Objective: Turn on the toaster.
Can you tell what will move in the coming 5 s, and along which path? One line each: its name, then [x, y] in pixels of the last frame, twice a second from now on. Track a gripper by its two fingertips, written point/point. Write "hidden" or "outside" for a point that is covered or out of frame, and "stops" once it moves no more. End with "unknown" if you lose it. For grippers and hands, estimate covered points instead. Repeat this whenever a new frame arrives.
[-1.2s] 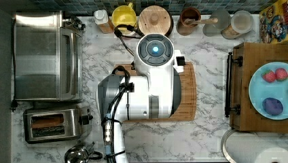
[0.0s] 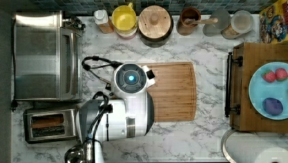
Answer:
gripper: [125, 93]/[121, 92] [110, 103]/[106, 102] [99, 109]/[95, 109] [93, 114]/[89, 114] [91, 123]/[87, 123] [91, 124]/[87, 125] [86, 121]/[82, 122] [90, 121]/[85, 122] [91, 120]/[87, 120] [92, 117]/[88, 117] [93, 116]/[88, 116]

